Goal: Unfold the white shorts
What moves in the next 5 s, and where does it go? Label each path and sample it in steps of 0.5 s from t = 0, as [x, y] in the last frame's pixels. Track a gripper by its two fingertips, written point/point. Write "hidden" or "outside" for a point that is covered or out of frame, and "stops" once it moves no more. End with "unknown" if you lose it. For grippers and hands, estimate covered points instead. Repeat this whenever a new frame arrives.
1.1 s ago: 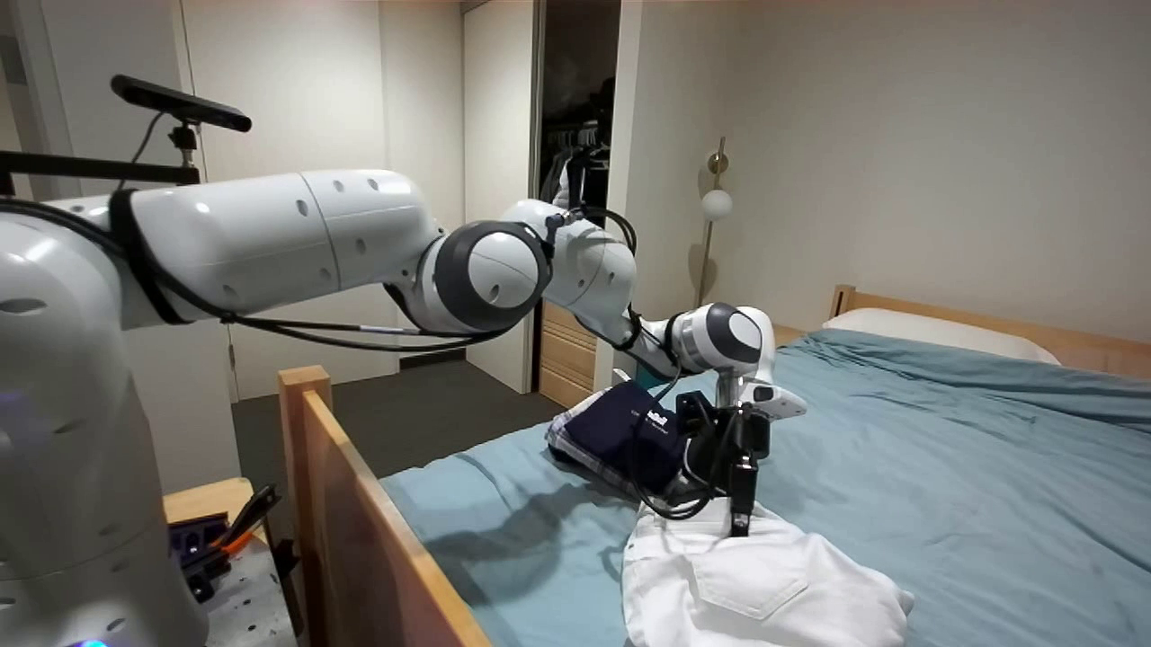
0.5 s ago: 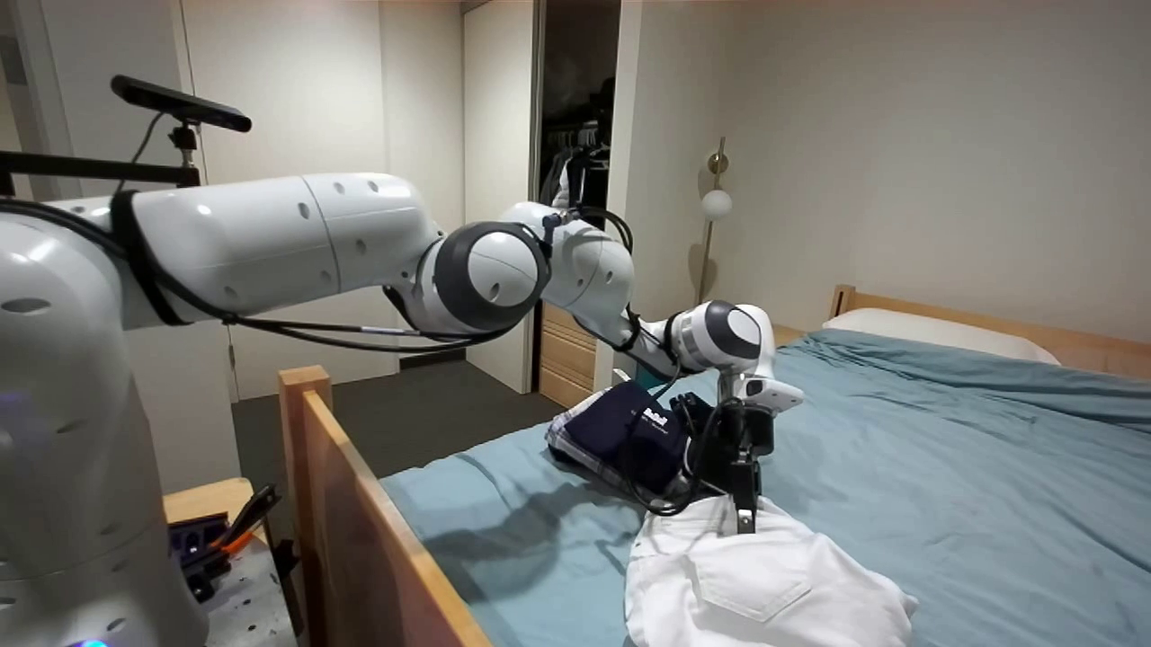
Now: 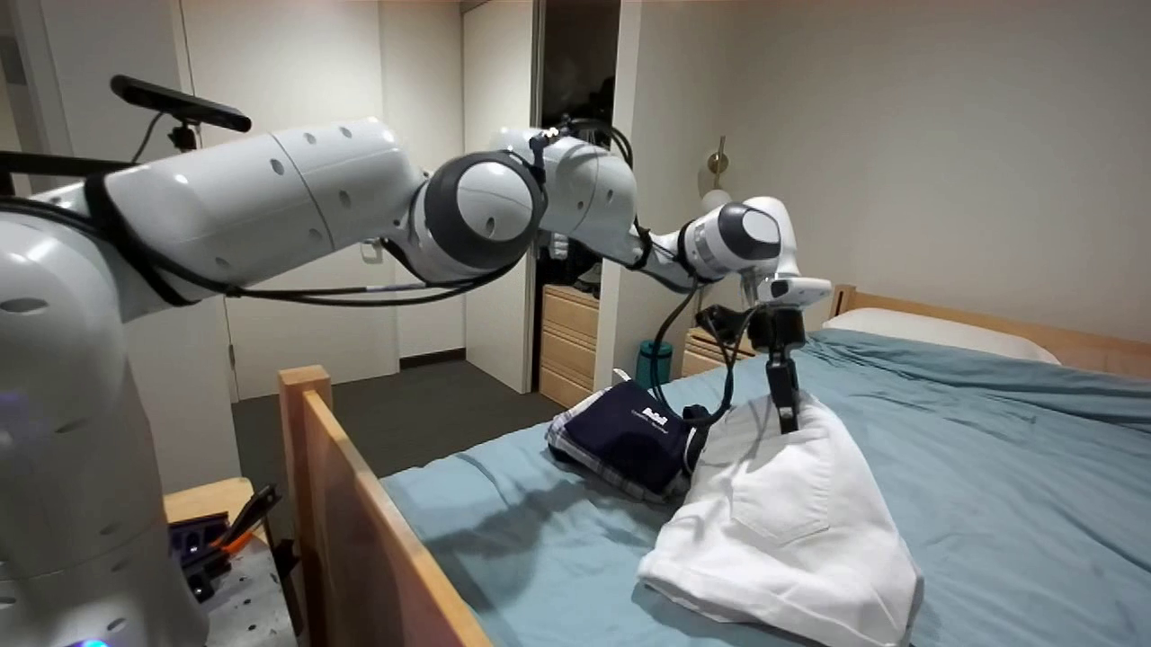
white shorts: [791, 528] [850, 392] [867, 288] [832, 340] [834, 360] [853, 367] [831, 427] [832, 475] [856, 511] [881, 547] [840, 553]
gripper: [790, 439]/[791, 439] [831, 308]/[830, 307] [846, 208]/[844, 207] [810, 286]/[808, 284] [808, 282]/[807, 280] [843, 284]/[842, 281] [826, 372]/[827, 368] [834, 366]/[835, 362] [902, 276]/[902, 270] [868, 420]/[869, 414] [740, 520]/[744, 515]

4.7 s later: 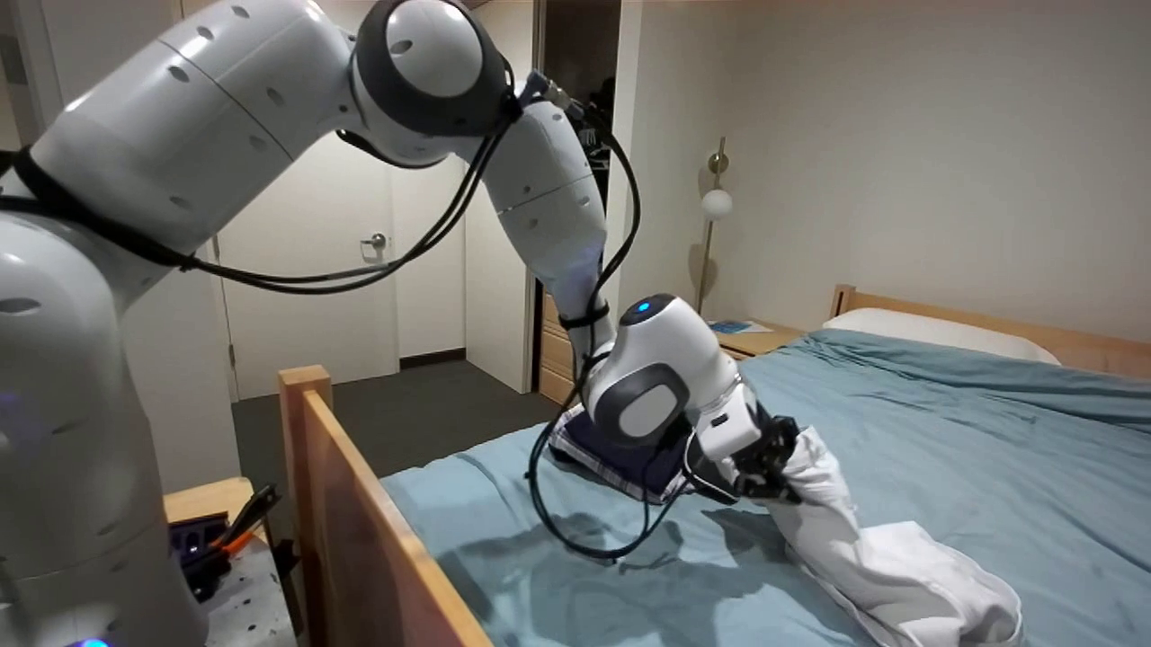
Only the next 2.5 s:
white shorts: [892, 564] [795, 542] [698, 521] [683, 522] [680, 527] [670, 523]
gripper: [794, 497]/[797, 491] [721, 489]/[726, 484] [594, 468]/[599, 463] [531, 517]/[560, 499] [575, 513]/[619, 472] [590, 459]/[622, 417]

